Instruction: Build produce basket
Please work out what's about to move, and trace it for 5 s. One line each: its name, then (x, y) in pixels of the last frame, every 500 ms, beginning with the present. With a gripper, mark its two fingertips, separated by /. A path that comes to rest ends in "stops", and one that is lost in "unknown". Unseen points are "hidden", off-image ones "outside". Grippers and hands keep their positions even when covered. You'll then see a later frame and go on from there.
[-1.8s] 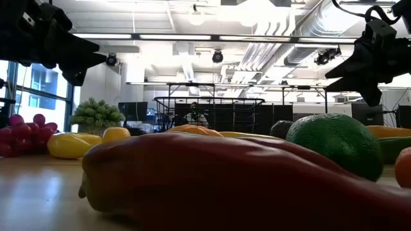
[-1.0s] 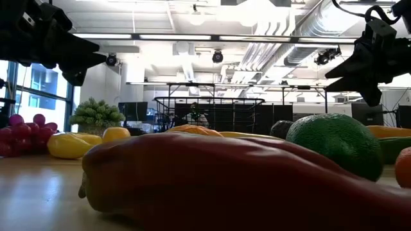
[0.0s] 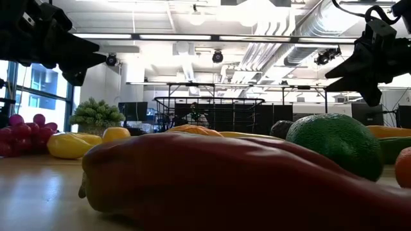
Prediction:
robot's right gripper: (325, 79)/(325, 90) (325, 79)/(325, 90) (325, 79)/(325, 90) (325, 79)/(325, 90) (325, 79)/(325, 90) (329, 71)/(327, 93) (324, 56)/(322, 85) (318, 57)/(308, 77) (307, 81)/(297, 93) (292, 101)/(283, 111) (288, 127)/(281, 132)

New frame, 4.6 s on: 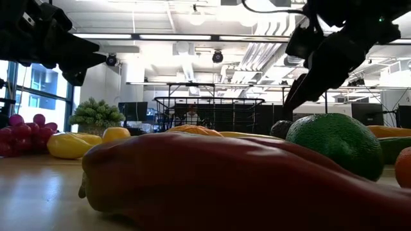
dark avocado: (284, 134) (284, 134) (269, 115) (254, 95) (239, 76) (222, 51) (229, 65) (235, 89) (233, 104) stops
robot's left gripper: (105, 58)/(99, 49) (106, 58)/(99, 50) (106, 58)/(100, 50) (108, 63)/(105, 51) (108, 64)/(106, 52) (108, 65)/(106, 52) (108, 65)/(106, 52) (109, 65)/(107, 53) (109, 65)/(107, 53) (109, 68)/(107, 50) (110, 71)/(108, 48)
robot's right gripper: (290, 106)/(282, 115) (288, 133)/(281, 136) (286, 141)/(282, 144) (277, 130)/(278, 138) (229, 68)/(236, 82) (211, 40)/(219, 52) (224, 61)/(233, 67) (226, 93)/(235, 97) (225, 106)/(234, 108) stops

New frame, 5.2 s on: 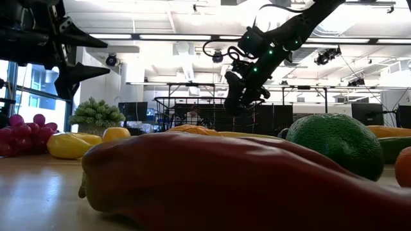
robot's left gripper: (110, 70)/(108, 47) (110, 71)/(108, 48) (110, 71)/(108, 48) (110, 71)/(108, 48) (111, 43)/(108, 19) (115, 3)/outside outside (176, 15)/(175, 7) (191, 56)/(186, 50) (198, 62)/(196, 52) (199, 57)/(195, 45)
robot's right gripper: (225, 106)/(237, 109) (225, 106)/(237, 109) (225, 106)/(237, 109) (224, 104)/(240, 108) (225, 80)/(240, 87) (223, 50)/(239, 62) (228, 39)/(244, 53) (230, 43)/(246, 56) (233, 49)/(251, 61) (235, 52)/(252, 63) (237, 55)/(255, 66)

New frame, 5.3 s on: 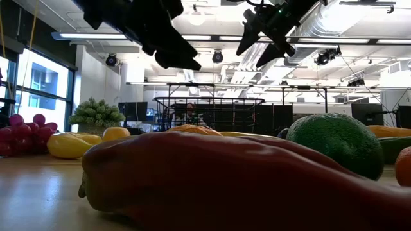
oblong orange fruit: (192, 137) (192, 137) (192, 137) (193, 137) (193, 132) (189, 106) (182, 70) (178, 59) (179, 73) (181, 96) (184, 97)
robot's left gripper: (200, 67)/(196, 55) (200, 79)/(198, 69) (201, 114)/(190, 110) (196, 139)/(183, 142) (191, 144)/(183, 144) (185, 110)/(183, 109) (177, 68)/(182, 65) (173, 59)/(183, 55) (174, 77)/(184, 73) (174, 98)/(185, 97) (176, 100)/(188, 97)
robot's right gripper: (238, 55)/(256, 67) (238, 56)/(256, 67) (239, 57)/(257, 68) (239, 58)/(257, 68) (240, 58)/(258, 69) (241, 60)/(260, 71) (241, 59)/(260, 70) (243, 60)/(263, 69) (248, 63)/(269, 68) (250, 64)/(271, 69) (251, 65)/(272, 70)

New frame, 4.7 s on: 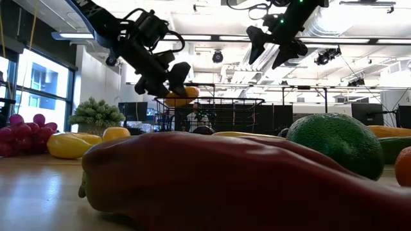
dark avocado: (203, 135) (208, 135) (217, 134) (216, 134) stops
oblong orange fruit: (182, 97) (188, 110) (195, 136) stops
robot's left gripper: (175, 99)/(186, 97) (175, 100)/(188, 97) (175, 96)/(190, 91) (182, 75)/(193, 65) (177, 65)/(187, 53) (170, 62)/(178, 49) stops
robot's right gripper: (250, 64)/(271, 69) (252, 67)/(273, 71) (256, 72)/(276, 76) (275, 74)/(296, 81) (298, 63)/(320, 77) (327, 47)/(352, 67) outside outside outside outside outside

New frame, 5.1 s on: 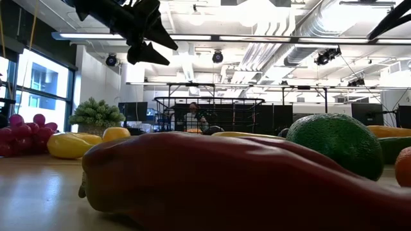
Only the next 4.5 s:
yellow lemon: hidden hidden hidden hidden hidden hidden (289, 62) (242, 59) (247, 73) (243, 87)
robot's left gripper: (170, 63)/(177, 49) (169, 63)/(177, 49) (169, 63)/(177, 49) (169, 63)/(177, 49) (170, 63)/(177, 50) (169, 63)/(176, 51) (167, 64)/(176, 54) (168, 63)/(175, 55) (167, 64)/(175, 55) (158, 75)/(169, 66)
robot's right gripper: outside outside outside outside outside (365, 63)/(381, 72) (271, 52)/(280, 60) (241, 56)/(247, 63) (248, 72)/(252, 76) (242, 84)/(246, 88)

